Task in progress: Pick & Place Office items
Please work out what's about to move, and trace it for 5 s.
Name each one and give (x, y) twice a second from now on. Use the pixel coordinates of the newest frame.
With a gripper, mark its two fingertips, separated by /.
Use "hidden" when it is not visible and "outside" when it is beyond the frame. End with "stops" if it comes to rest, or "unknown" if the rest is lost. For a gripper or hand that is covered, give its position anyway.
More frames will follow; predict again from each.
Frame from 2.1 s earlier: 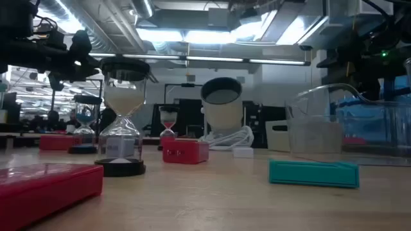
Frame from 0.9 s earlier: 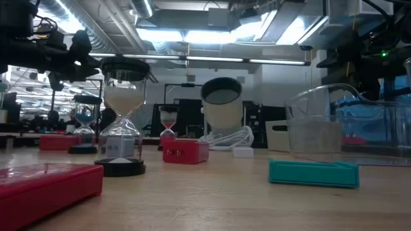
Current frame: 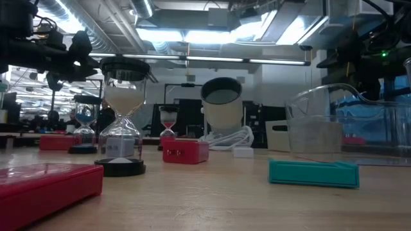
robot's left gripper: (96, 72)/(101, 67) (95, 72)/(100, 67) (106, 39)/(107, 33) (115, 56)/(119, 49) (111, 61)/(117, 55) (110, 78)/(117, 74) (117, 85)/(121, 77) (119, 83)/(121, 74) (118, 85)/(121, 77) (117, 87)/(120, 79) (116, 89)/(120, 81)
robot's right gripper: (316, 66)/(327, 83) (314, 64)/(324, 82) (313, 62)/(321, 81) (316, 40)/(322, 60) (272, 34)/(283, 52) (230, 25)/(249, 53) (205, 76)/(230, 97) (211, 108)/(230, 120) (219, 109)/(226, 115) (211, 113)/(244, 125) (206, 122)/(239, 133)

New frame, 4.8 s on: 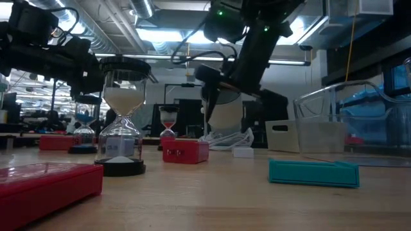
small white block: (243, 152) (243, 152) (241, 153) (241, 153) (241, 153) (235, 142) hidden hidden hidden hidden hidden
robot's left gripper: (116, 88)/(120, 80) (116, 88)/(120, 81) (116, 90)/(120, 83) (116, 91)/(120, 83) (116, 91)/(120, 83) (115, 91)/(120, 84) (115, 91)/(119, 84) (115, 92)/(119, 84) (112, 95)/(118, 89) stops
robot's right gripper: (206, 121)/(239, 132) (206, 131)/(240, 139) (218, 147)/(241, 150) (237, 154)/(237, 150) (236, 157)/(240, 150) (235, 153)/(241, 150) (256, 86)/(262, 90) (296, 104)/(310, 101) (298, 115)/(315, 114) (290, 135)/(307, 133) (288, 136)/(306, 134)

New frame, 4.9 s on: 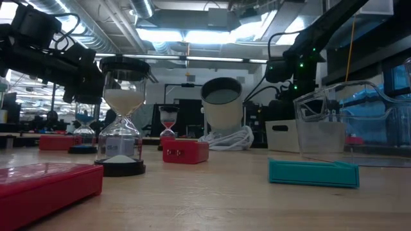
teal rectangular case: (313, 173) (313, 173) (313, 173) (313, 173) (313, 173) (313, 173) (310, 172) (307, 170) (296, 136) (283, 76) (287, 75)
robot's right gripper: (288, 136)/(306, 134) (281, 117)/(301, 119) (248, 74)/(261, 86) (244, 31)/(238, 57) (271, 131)/(261, 155) (311, 153)/(282, 154) (311, 186)/(287, 173) (298, 179)/(285, 170) (283, 135)/(275, 137) (281, 67)/(278, 66) (295, 90)/(298, 87)

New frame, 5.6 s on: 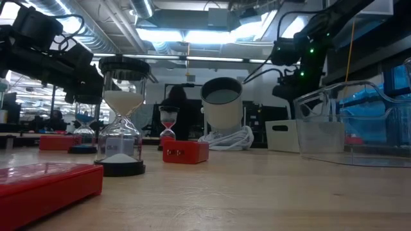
red block: hidden hidden hidden hidden hidden hidden hidden hidden hidden (151, 53) (162, 30)
robot's left gripper: (112, 98)/(117, 92) (112, 98)/(117, 92) (110, 100)/(116, 94) (111, 100)/(116, 96) (116, 98)/(122, 92) (115, 114)/(123, 119) (113, 130)/(120, 134) (106, 146)/(113, 150) (122, 116)/(129, 113) (156, 54)/(155, 39) (173, 19)/outside
robot's right gripper: (292, 123)/(299, 122) (288, 131)/(296, 130) (286, 131)/(297, 130) (270, 99)/(283, 100) (261, 85)/(273, 87) (269, 85)/(278, 86) (270, 85)/(277, 85) (271, 85)/(277, 85) (270, 85)/(276, 85) (232, 55)/(233, 57) outside/(204, 1)

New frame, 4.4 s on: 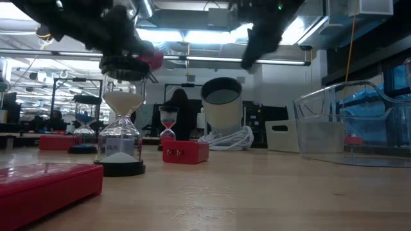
red block: (149, 57) (160, 35) (170, 12) (171, 2) (170, 1) (168, 1) hidden (202, 11) (261, 44) (360, 98) (403, 126)
robot's left gripper: (152, 67)/(153, 54) (169, 21)/outside (184, 14)/outside (186, 1)/outside (185, 0)/outside outside outside outside (192, 32)/(186, 6) (191, 48)/(189, 25) (192, 43)/(188, 18)
robot's right gripper: (240, 65)/(244, 68) (209, 3)/(205, 5) outside outside outside outside outside outside (285, 33)/(283, 41) (374, 90)/(378, 92) outside

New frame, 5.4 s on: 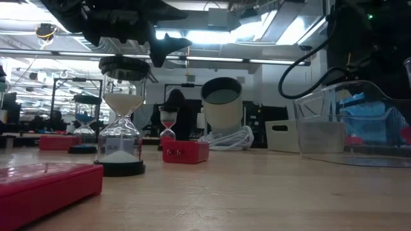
red block: (408, 135) (410, 143) stops
red plug adapter: (186, 152) (186, 152) (186, 152) (186, 152) (186, 152) (187, 152) (188, 152) (188, 151) (196, 124) (253, 88) (353, 87)
robot's left gripper: (192, 42)/(187, 18) (192, 41)/(187, 16) (186, 38)/(177, 10) (174, 29)/(163, 1) (154, 3)/outside (154, 19)/outside stops
robot's right gripper: outside outside (288, 37)/(291, 44) (230, 59)/(221, 62) (216, 140)/(187, 125) (203, 148)/(173, 139) (204, 156)/(180, 154) (200, 154)/(189, 159) (199, 132)/(196, 140) (250, 62)/(251, 72) (363, 84)/(366, 94)

